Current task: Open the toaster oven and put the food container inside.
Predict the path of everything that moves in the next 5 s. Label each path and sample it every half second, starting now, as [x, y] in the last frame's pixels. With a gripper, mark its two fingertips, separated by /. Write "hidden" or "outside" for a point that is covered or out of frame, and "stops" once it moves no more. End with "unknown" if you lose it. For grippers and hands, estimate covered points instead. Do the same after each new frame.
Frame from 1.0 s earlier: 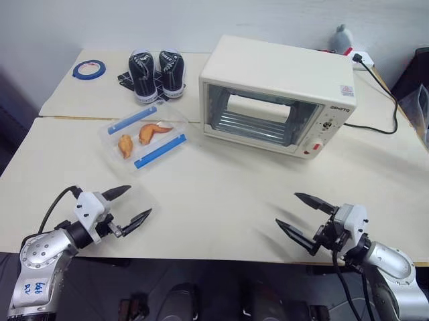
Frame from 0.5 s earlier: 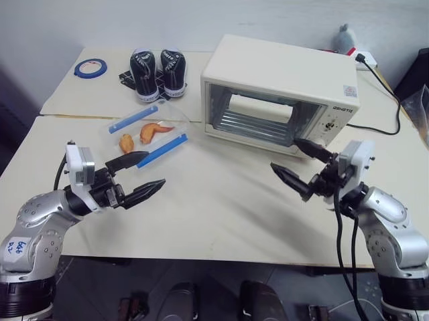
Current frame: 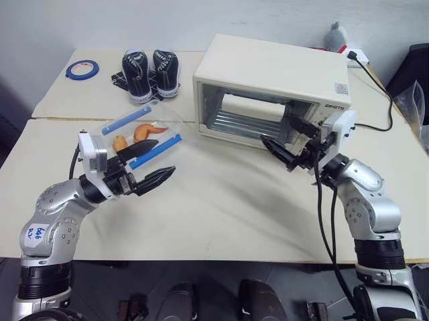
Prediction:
clear food container with blue clips: [139, 137] [137, 137] [144, 135] [145, 135] [142, 136] [142, 137] [135, 138] [129, 139] [168, 144] [234, 148] [241, 145]
glass toaster oven door: [253, 118] [241, 152] [246, 158] [243, 163] [239, 166] [239, 167] [236, 167] [233, 167] [236, 167] stops
left gripper: [158, 142]/[176, 167] [158, 126]/[172, 142] [200, 131]/[204, 136] [160, 154]/[170, 156] [77, 177]/[101, 176] [54, 185]/[78, 182] [70, 163]/[84, 163] [87, 141]/[91, 144] [130, 132]/[132, 135] [194, 128]/[196, 132] [205, 138]/[207, 141]
right gripper: [286, 117]/[260, 136] [264, 177]/[253, 208] [280, 188]/[266, 220] [287, 188]/[271, 221] [271, 162]/[255, 197] [260, 155]/[246, 192] [266, 160]/[251, 195] [271, 165]/[255, 198] [295, 178]/[275, 208] [326, 197]/[299, 223] [304, 188]/[284, 206]

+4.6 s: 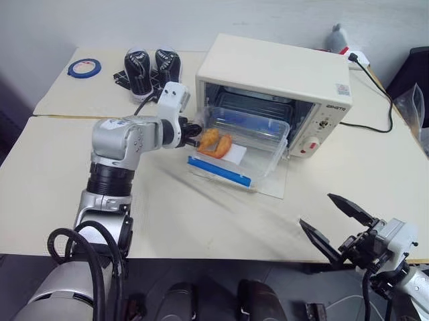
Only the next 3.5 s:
clear food container with blue clips: [240, 146] [241, 145] [242, 143] [247, 130] [255, 113] [249, 115] stops
glass toaster oven door: [238, 168] [239, 167] [240, 167] [241, 166] [241, 166] [237, 162] [244, 137] [252, 116]
left gripper: [200, 126]/[202, 130] [207, 141]/[208, 144] [213, 155]/[214, 158] [221, 151]/[222, 154] [216, 126]/[219, 131] [175, 146]/[181, 158] [166, 144]/[177, 164] [159, 144]/[174, 169]
right gripper: [328, 194]/[300, 219] [298, 186]/[281, 203] [269, 179]/[261, 187] [258, 159]/[257, 162] [271, 141]/[270, 144] [303, 173]/[301, 176] [303, 138]/[300, 141] [302, 114]/[299, 117]

